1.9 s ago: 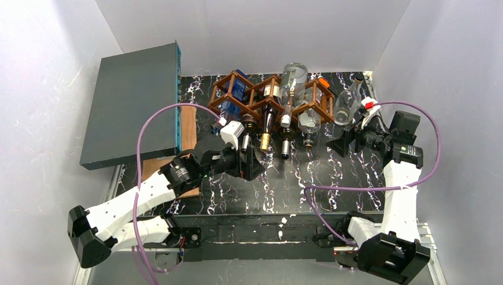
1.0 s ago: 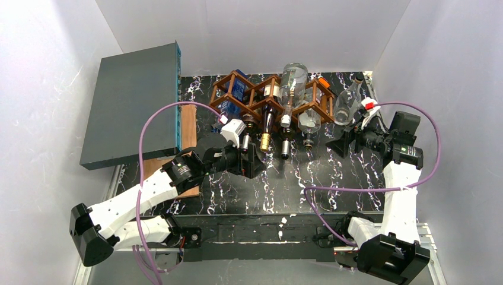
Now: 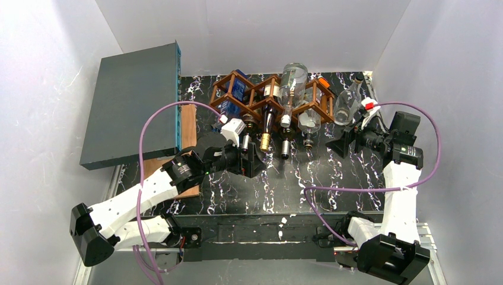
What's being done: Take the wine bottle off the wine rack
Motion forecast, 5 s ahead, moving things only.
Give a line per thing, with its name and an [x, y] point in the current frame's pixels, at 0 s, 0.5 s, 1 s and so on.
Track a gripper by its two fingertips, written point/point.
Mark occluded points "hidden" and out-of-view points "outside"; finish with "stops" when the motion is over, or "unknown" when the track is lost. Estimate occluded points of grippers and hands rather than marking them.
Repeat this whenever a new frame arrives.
robot's left gripper: [247, 157]/[266, 166] [248, 157]/[266, 165] [250, 155]/[268, 163] [255, 143]/[274, 148] [266, 120]/[286, 122] [276, 112]/[293, 113] [285, 110]/[294, 111] [286, 111]/[295, 111] stops

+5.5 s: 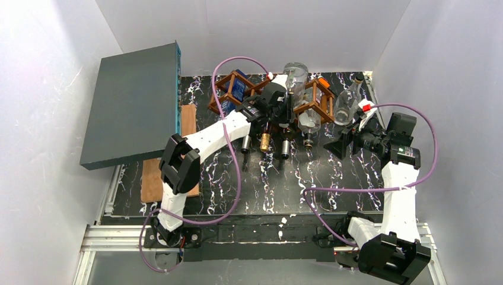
large clear glass bottle: [293, 90] [294, 89] [295, 88] [296, 93] [295, 97] [293, 99] [290, 100] [286, 101] [286, 100] [290, 98] [291, 98]
robot's left gripper: [288, 114]/[294, 115] [285, 112]/[291, 113] [283, 109]/[289, 111] [280, 114]/[285, 117] [276, 117]/[282, 120] [275, 115]/[281, 118] [275, 113]/[280, 116] [277, 114]/[282, 115] [278, 113]/[283, 114] [274, 113]/[279, 114] [273, 112]/[278, 114]
robot's right gripper: [324, 144]/[339, 132] [324, 144]/[339, 132] [324, 144]/[339, 132] [322, 143]/[335, 130] [316, 142]/[327, 127] [312, 114]/[324, 101] [292, 107]/[300, 87] [294, 112]/[296, 86] [293, 111]/[295, 86] [297, 100]/[305, 77] [306, 71]/[319, 75]

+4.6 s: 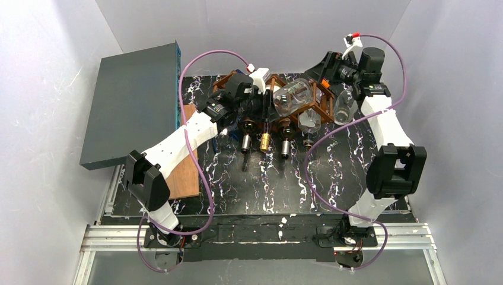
large clear glass bottle: [291, 98] [292, 98] [292, 96] [292, 95] [289, 94] [283, 107] [277, 127] [276, 149] [276, 165] [273, 174] [272, 177]
robot's left gripper: [273, 112]/[278, 114] [273, 112]/[278, 114] [274, 109]/[279, 111] [274, 108]/[279, 110] [270, 106]/[275, 108] [264, 123]/[269, 125] [258, 145]/[263, 148] [255, 166]/[261, 169] [254, 181]/[259, 183] [252, 185]/[257, 188] [251, 186]/[256, 189]
robot's right gripper: [307, 71]/[321, 72] [300, 71]/[311, 77] [299, 76]/[307, 80] [301, 75]/[307, 79] [299, 70]/[305, 73] [290, 88]/[297, 91] [283, 112]/[290, 115] [280, 136]/[287, 138] [279, 154]/[287, 156] [276, 161]/[286, 163] [275, 166]/[287, 166]

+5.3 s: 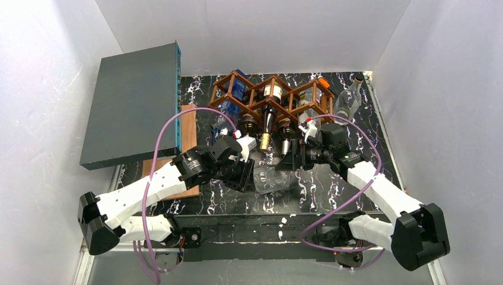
large clear glass bottle: [271, 179] [270, 178] [268, 177] [267, 176] [269, 173] [271, 170] [274, 168] [278, 167] [281, 168] [284, 169] [287, 171]
robot's left gripper: [251, 186]/[256, 188] [246, 185]/[251, 187] [247, 183]/[253, 186] [252, 179]/[257, 182] [255, 176]/[261, 178] [258, 173]/[263, 175] [261, 171]/[267, 173] [266, 166]/[276, 170] [261, 168]/[276, 175] [249, 170]/[265, 181] [244, 171]/[260, 181]
robot's right gripper: [275, 167]/[287, 167] [277, 169]/[286, 164] [280, 174]/[286, 162] [288, 174]/[290, 154] [296, 168]/[300, 146] [296, 168]/[301, 146] [296, 169]/[299, 147] [296, 169]/[298, 147] [298, 169]/[300, 146] [290, 164]/[289, 141] [283, 161]/[282, 151]

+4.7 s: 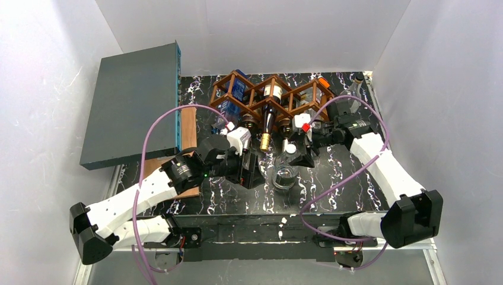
large clear glass bottle: [285, 169] [288, 172] [297, 177] [317, 174] [337, 167] [347, 151] [358, 134] [364, 124] stops
robot's left gripper: [248, 170]/[265, 181] [244, 171]/[260, 181] [240, 173]/[257, 183] [239, 172]/[256, 182] stops
robot's right gripper: [289, 164]/[288, 141] [283, 161]/[282, 151] [298, 170]/[297, 160] [316, 162]/[318, 153] [341, 154]/[344, 146] [355, 144]/[360, 138] [360, 131]/[366, 126] [366, 112]/[373, 108] [362, 110]/[375, 104] [365, 105]/[386, 95] [354, 115]/[373, 103]

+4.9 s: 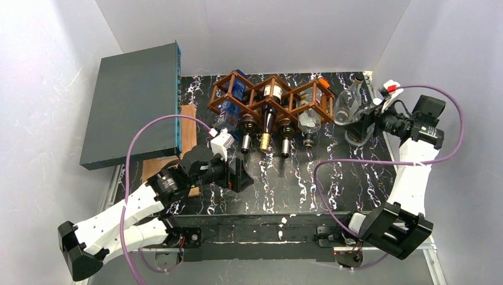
robot's left gripper: [237, 171]/[254, 181] [239, 172]/[256, 181] [244, 171]/[261, 180] [248, 169]/[264, 177] [246, 169]/[262, 177] [239, 164]/[257, 172] [234, 145]/[254, 151] [253, 122]/[273, 127] [250, 116]/[271, 121] [259, 121]/[277, 124] [265, 128]/[278, 131]
robot's right gripper: [344, 125]/[360, 114] [330, 146]/[341, 136] [326, 152]/[336, 141] [326, 152]/[337, 140] [326, 153]/[337, 141] [325, 154]/[336, 143] [323, 156]/[334, 144] [323, 156]/[334, 144] stops

